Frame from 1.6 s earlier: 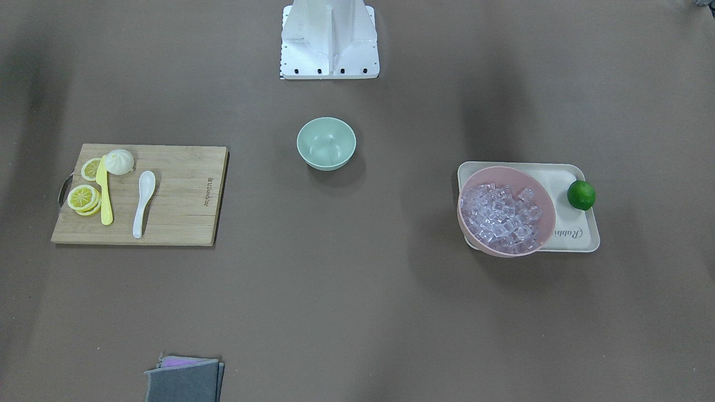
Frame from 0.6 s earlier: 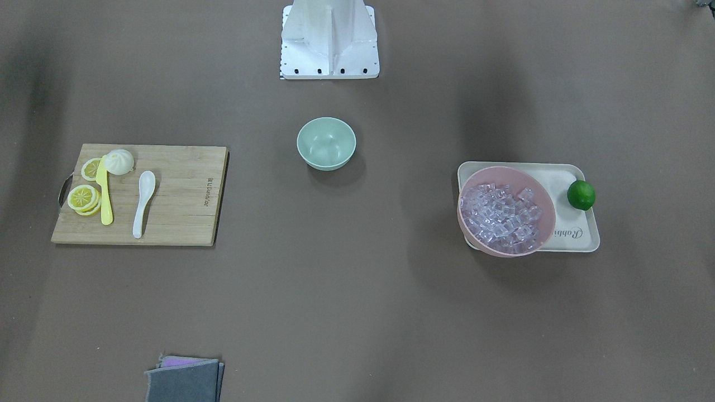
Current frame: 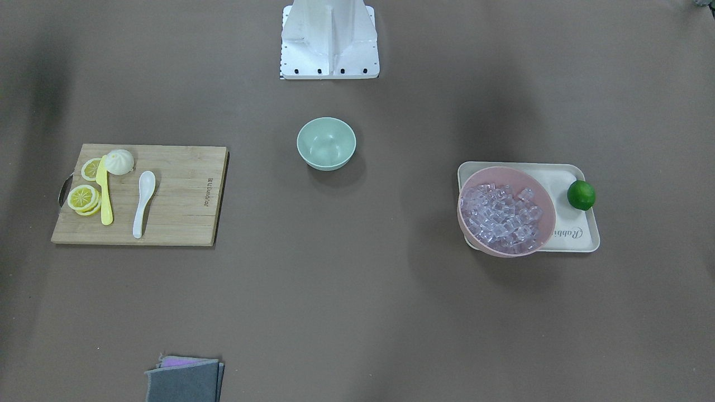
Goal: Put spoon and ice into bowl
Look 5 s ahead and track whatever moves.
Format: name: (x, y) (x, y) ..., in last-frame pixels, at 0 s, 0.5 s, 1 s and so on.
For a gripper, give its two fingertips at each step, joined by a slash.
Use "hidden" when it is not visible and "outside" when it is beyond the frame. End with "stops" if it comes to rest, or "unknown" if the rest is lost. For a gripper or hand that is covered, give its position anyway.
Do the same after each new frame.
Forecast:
robot's left gripper: outside outside outside/(670, 144) (650, 178)/(603, 157) (601, 194)/(557, 175) (561, 204)/(528, 187) (540, 200)/(513, 185) (536, 200)/(512, 185) (539, 202)/(515, 187) stops
robot's right gripper: outside outside (26, 147)/outside (105, 155)/(52, 169) (137, 156)/(85, 166) (144, 156)/(93, 167) stops

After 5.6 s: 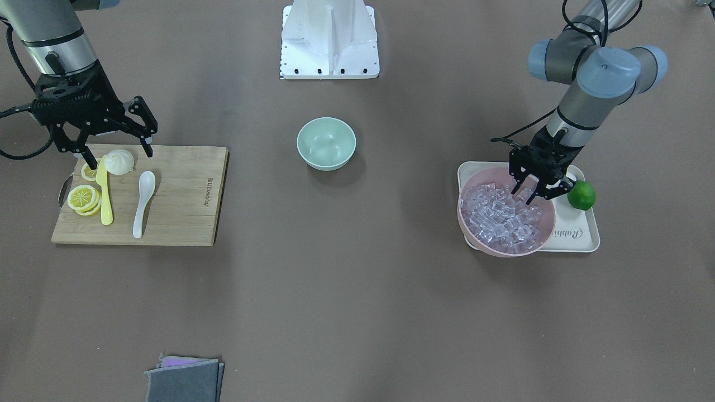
clear ice cube: (523, 195) (504, 190) (484, 184) (422, 168) (359, 152) (337, 149) stops
robot's left gripper: (529, 203)/(514, 192) (521, 194)/(512, 188) (488, 190)/(478, 183) (391, 165)/(382, 159) (342, 152)/(333, 147) (332, 145)/(323, 140) (340, 146)/(315, 130) (380, 142)/(342, 122) (529, 183)/(482, 165) outside outside
robot's right gripper: (148, 155)/(97, 166) (149, 155)/(98, 166) (151, 155)/(100, 166) (153, 155)/(102, 166) (154, 156)/(103, 167) (154, 156)/(103, 167) (155, 156)/(104, 167) (157, 158)/(107, 166) (167, 158)/(118, 165) (172, 159)/(124, 166) (176, 165)/(129, 171)

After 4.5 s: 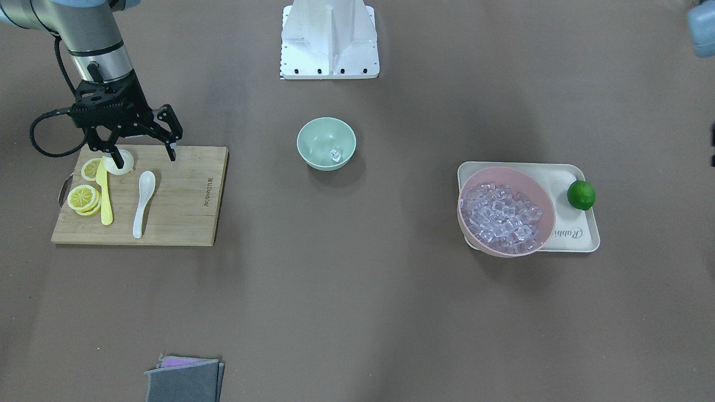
white spoon: (143, 201) (143, 201) (143, 201) (143, 201) (143, 201) (143, 201) (145, 201) (152, 199) (178, 191) (224, 175) (270, 159)
robot's left gripper: outside/(711, 163) outside outside stops
robot's right gripper: (171, 159)/(124, 166) (176, 164)/(128, 171) (176, 185)/(131, 189) (174, 203)/(132, 207) (163, 209)/(127, 211) (155, 211)/(130, 212) (152, 212)/(133, 213) (151, 212)/(144, 212) (179, 208)/(171, 208) (244, 189)/(238, 187) (287, 161)/(281, 159)

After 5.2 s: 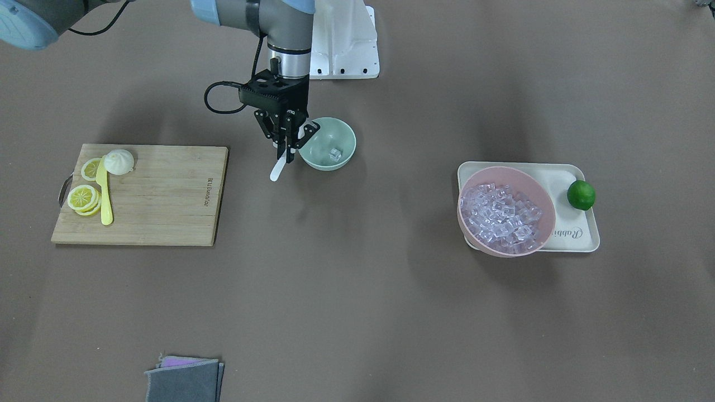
white spoon: (289, 152) (299, 152) (309, 153) (317, 153) stops
robot's right gripper: (291, 156)/(285, 153) (301, 152)/(294, 150) (308, 152)/(300, 149) (323, 149)/(288, 138) (313, 152)/(270, 142) (236, 161)/(185, 158) (116, 165)/(56, 172) (5, 156)/outside outside outside outside

